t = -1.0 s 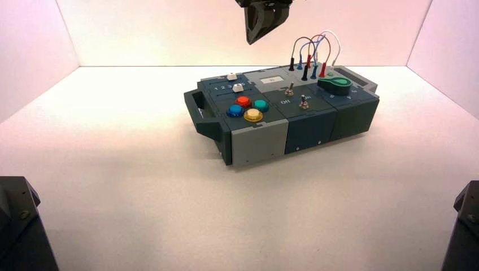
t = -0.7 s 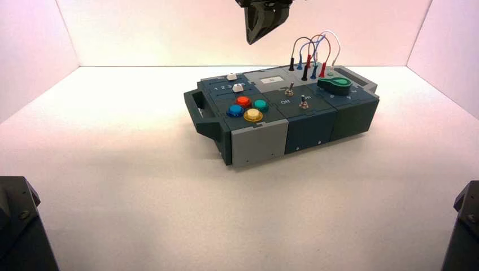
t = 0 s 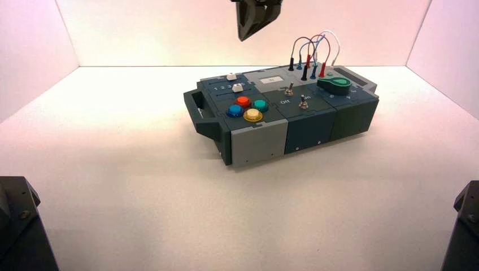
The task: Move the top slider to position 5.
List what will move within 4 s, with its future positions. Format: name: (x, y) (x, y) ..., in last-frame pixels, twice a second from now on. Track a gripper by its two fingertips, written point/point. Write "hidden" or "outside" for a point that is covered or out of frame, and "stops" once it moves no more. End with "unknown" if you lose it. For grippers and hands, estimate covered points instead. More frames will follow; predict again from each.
black gripper: (240, 40)/(242, 41) (230, 52)/(232, 52) (221, 65)/(223, 66) (218, 73)/(220, 73) (219, 77)/(221, 77) (227, 78)/(229, 78) (234, 77)/(236, 77) (240, 77)/(242, 77) (245, 76)/(248, 76)

